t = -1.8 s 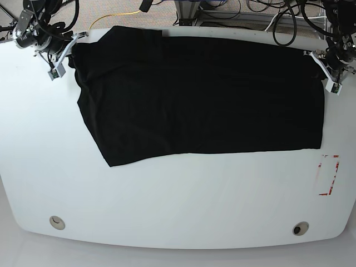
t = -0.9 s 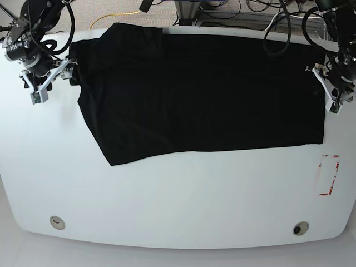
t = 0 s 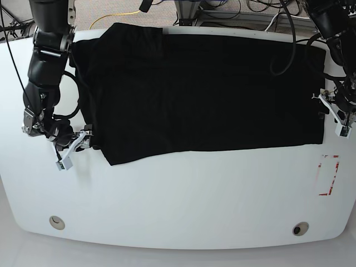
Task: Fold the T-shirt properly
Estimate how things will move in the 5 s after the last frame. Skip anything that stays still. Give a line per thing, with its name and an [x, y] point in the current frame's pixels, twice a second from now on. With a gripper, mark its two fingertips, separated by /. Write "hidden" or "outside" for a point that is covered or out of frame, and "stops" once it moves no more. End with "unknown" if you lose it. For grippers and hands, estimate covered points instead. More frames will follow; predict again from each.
black T-shirt: [196, 92] [196, 92] [196, 92] [196, 92] [196, 94] [196, 95] [196, 93] [197, 79] [196, 68] [195, 60] [194, 56]
robot's left gripper: [336, 125]/[321, 122] [334, 135]/[320, 133] [345, 138]/[329, 142] [335, 140]/[318, 145] [315, 145]/[312, 145] [310, 153]/[309, 153] [318, 150]/[317, 150] [329, 128]/[328, 128] [328, 100]/[327, 99] [329, 83]/[316, 78] [341, 97]/[326, 93]
robot's right gripper: [101, 150]/[84, 151] [114, 156]/[98, 156] [129, 157]/[117, 158] [126, 155]/[121, 155] [126, 154]/[122, 154] [118, 157]/[117, 158] [100, 151]/[99, 152] [91, 120]/[90, 120] [94, 82]/[93, 82] [103, 55]/[87, 62] [87, 65]/[69, 71]

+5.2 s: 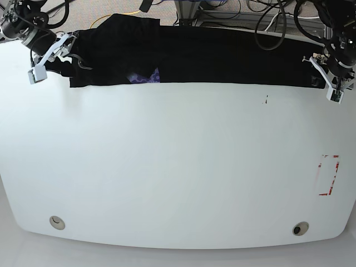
black T-shirt: [194, 56] [191, 56] [194, 65] [191, 84] [192, 89] [192, 89] [188, 89] [177, 89] [160, 89] stops
robot's left gripper: [331, 94]/[316, 89] [313, 82]/[299, 78] [316, 81]/[302, 78] [307, 105]/[291, 102] [332, 107]/[314, 105] [321, 99]/[307, 100] [305, 99]/[304, 99] [270, 110]/[268, 109] [213, 106]/[211, 105] [210, 120]/[199, 109] [191, 124]/[178, 109]
robot's right gripper: [90, 68]/[74, 75] [110, 66]/[95, 72] [106, 68]/[99, 70] [102, 96]/[95, 98] stops

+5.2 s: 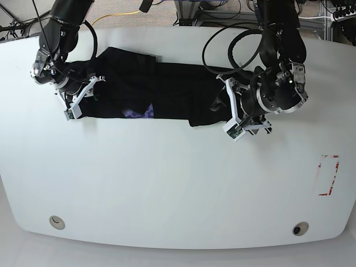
robot's left gripper: [223, 127]/[209, 113] [204, 112]/[188, 94] [208, 105]/[194, 88] [206, 106]/[205, 106] [199, 87]/[199, 86] [204, 81]/[204, 80] [191, 90]/[182, 70] [253, 119]/[246, 115] [253, 102]/[251, 101] [247, 102]/[245, 101] [247, 103]/[245, 102]
robot's right gripper: [101, 99]/[94, 100] [102, 99]/[95, 101] [104, 99]/[97, 100] [105, 99]/[97, 100] [104, 100]/[97, 101] [105, 100]/[98, 101] [108, 100]/[100, 101] [108, 100]/[100, 101] [107, 107]/[99, 107] [69, 107]/[55, 99] [81, 104]/[69, 98]

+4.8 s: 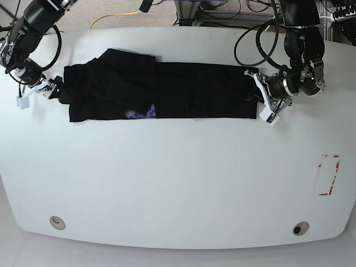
black T-shirt: [160, 89] [161, 88] [149, 98] [138, 108] [136, 108] [137, 106] [139, 105] [139, 105] [140, 105] [144, 104] [160, 104]
robot's left gripper: [247, 103]/[245, 102] [246, 102]/[245, 101] [236, 103]/[234, 102] [199, 111]/[197, 110] [167, 102]/[166, 101] [166, 103]/[164, 101] [182, 113]/[174, 106] [236, 124]/[227, 117] [187, 119]/[179, 108] [166, 105]/[160, 94] [195, 122]/[189, 112]
robot's right gripper: [67, 105]/[54, 97] [94, 100]/[83, 97] [86, 107]/[84, 107] [90, 120]/[88, 121] [126, 123]/[124, 124] [144, 113]/[129, 120] [143, 110]/[121, 124] [146, 103]/[124, 117] [116, 134]/[107, 138] [102, 132]/[93, 135] [119, 105]/[110, 109]

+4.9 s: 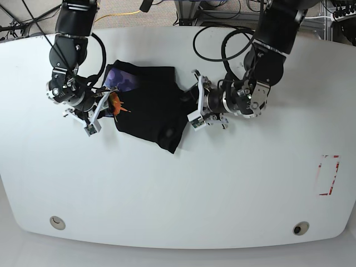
black T-shirt: [149, 103] [205, 108] [211, 117] [261, 110] [310, 103] [350, 97] [354, 96] stops
robot's left gripper: [189, 116]/[183, 106] [223, 149]/[216, 139] [211, 133]/[202, 123] [212, 125]/[202, 121] [294, 114]/[284, 111] outside/[351, 100] [342, 136]/[332, 131] [299, 116]/[287, 113] [286, 52]/[272, 49] [274, 5]/[264, 2] outside
robot's right gripper: [112, 111]/[103, 115] [172, 90]/[164, 96] [168, 97]/[159, 104] [120, 101]/[111, 105] [120, 99]/[110, 104] [119, 99]/[109, 104] [119, 109]/[108, 114] [103, 106]/[93, 109] [105, 49]/[95, 50] outside outside

